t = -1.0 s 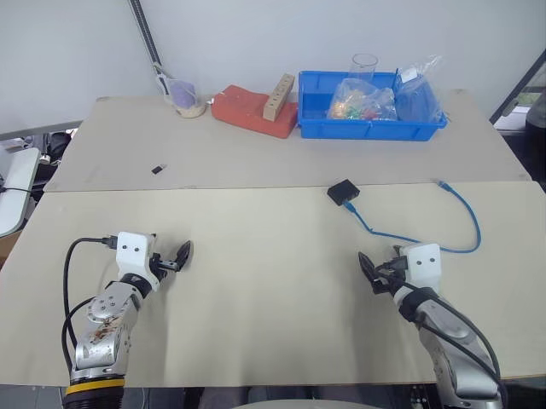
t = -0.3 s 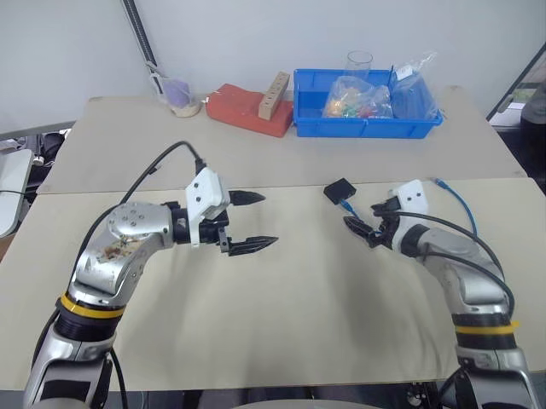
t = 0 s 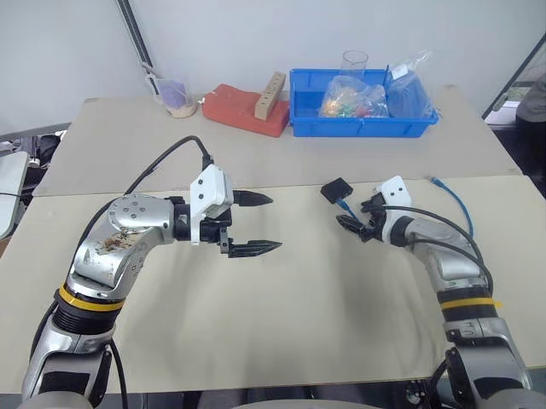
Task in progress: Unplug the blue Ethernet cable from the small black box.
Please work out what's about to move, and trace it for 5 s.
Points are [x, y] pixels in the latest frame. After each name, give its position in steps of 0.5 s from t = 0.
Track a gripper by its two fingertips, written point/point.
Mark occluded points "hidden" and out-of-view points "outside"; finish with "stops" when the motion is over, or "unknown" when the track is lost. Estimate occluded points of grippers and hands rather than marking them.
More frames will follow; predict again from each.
small black box: [336, 190] [328, 193] [289, 197] [275, 198] [276, 205] [279, 210] [282, 213] [285, 217] [256, 216] [241, 204] [230, 204]
blue Ethernet cable: [418, 225] [415, 224] [396, 213] [380, 210] [375, 213] [378, 217] [379, 220] [381, 222] [417, 231] [418, 234] [421, 239]
left gripper: [282, 244]/[273, 200] [276, 247]/[267, 204] [274, 201]/[259, 187] [285, 200]/[280, 195] [286, 209]/[282, 202] [289, 214]/[285, 207] [292, 217]/[287, 210] [295, 222]/[291, 214] [267, 221]/[262, 212] [253, 209]/[247, 199] [241, 204]/[232, 197]
right gripper: [336, 216]/[361, 204] [332, 208]/[336, 204] [311, 205]/[311, 198] [298, 205]/[298, 198] [298, 226]/[299, 204] [299, 225]/[301, 209] [299, 225]/[301, 216] [299, 228]/[301, 222] [339, 234]/[343, 226] [318, 219]/[333, 188] [303, 227]/[328, 197]

